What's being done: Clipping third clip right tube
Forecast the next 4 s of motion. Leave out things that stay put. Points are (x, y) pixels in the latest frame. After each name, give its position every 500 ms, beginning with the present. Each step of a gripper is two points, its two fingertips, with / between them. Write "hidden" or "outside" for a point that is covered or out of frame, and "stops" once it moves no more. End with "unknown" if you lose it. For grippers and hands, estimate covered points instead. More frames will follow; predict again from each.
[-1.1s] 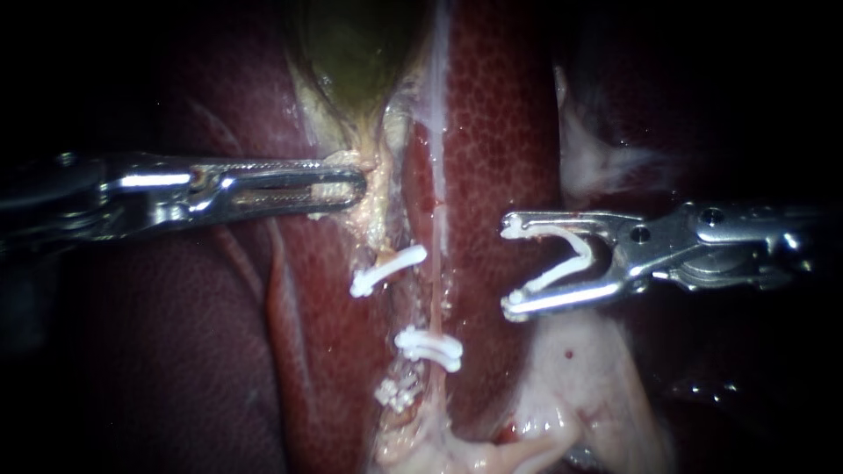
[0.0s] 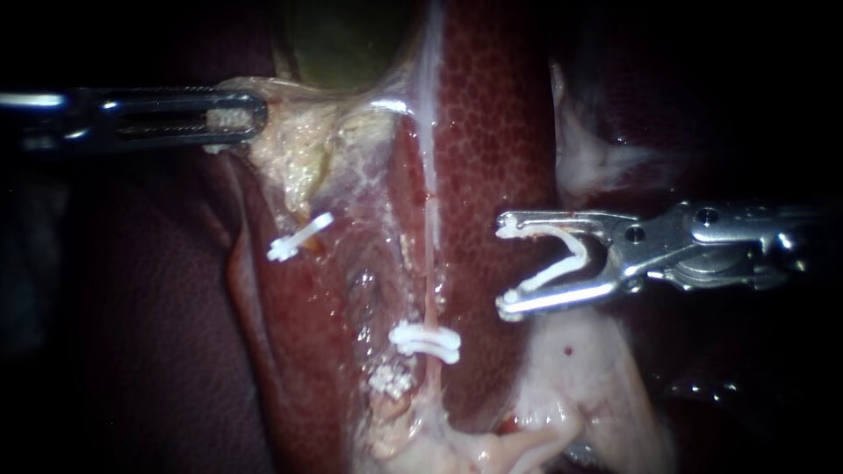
white surgical clip: (544, 259) (518, 275) (479, 287) (443, 302) (429, 307) (424, 306) (423, 302) stops
right gripper: (498, 219)/(499, 312) (474, 237)/(474, 324) (444, 256)/(438, 328) (409, 274)/(401, 340) (393, 281)/(389, 341) (387, 285)/(384, 336) (386, 287)/(382, 324) (386, 290)/(383, 314) (386, 292)/(383, 308)

